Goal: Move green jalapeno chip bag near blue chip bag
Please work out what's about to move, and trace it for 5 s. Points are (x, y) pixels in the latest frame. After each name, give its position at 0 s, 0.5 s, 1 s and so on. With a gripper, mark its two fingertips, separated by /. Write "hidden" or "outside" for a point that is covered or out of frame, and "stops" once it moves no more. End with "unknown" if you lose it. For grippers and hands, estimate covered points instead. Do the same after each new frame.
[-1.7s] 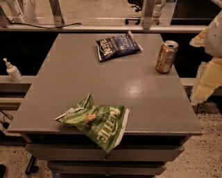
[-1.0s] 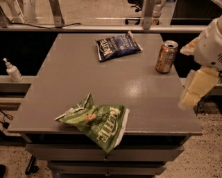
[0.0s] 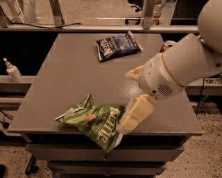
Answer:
green jalapeno chip bag: (96, 122) (96, 122) (94, 122) (91, 121) (89, 115) (90, 105) (95, 90) (96, 80) (92, 75) (92, 70) (94, 66)
robot gripper: (120, 131)/(126, 75) (102, 148)/(110, 89) (92, 146)/(100, 101) (89, 136)/(95, 110) (91, 125)/(96, 108) (96, 113)/(100, 100) (101, 98)/(106, 86) (102, 87)/(107, 75) (97, 82)/(102, 70) (96, 75)/(101, 65) (97, 71)/(101, 62)

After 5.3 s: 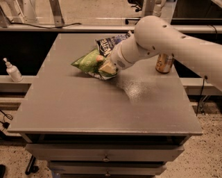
green jalapeno chip bag: (96, 65) (104, 61) (112, 57) (118, 55) (122, 55) (126, 54) (129, 52) (128, 52) (129, 53) (129, 56) (130, 59)
robot gripper: (99, 70)/(103, 61) (107, 66)/(111, 57) (115, 62)/(119, 54) (121, 59)/(125, 51) (125, 58)/(128, 50) (129, 57)/(132, 49) (132, 56)/(135, 48) (131, 55)/(134, 47) (130, 56)/(135, 43) (129, 59)/(137, 39) (127, 62)/(139, 34)

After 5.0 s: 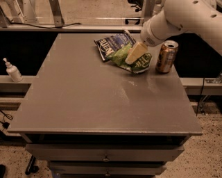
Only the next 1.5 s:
robot gripper: (127, 62)/(139, 34) (132, 56)/(149, 19) (143, 57)/(157, 16) (161, 66)/(172, 23)

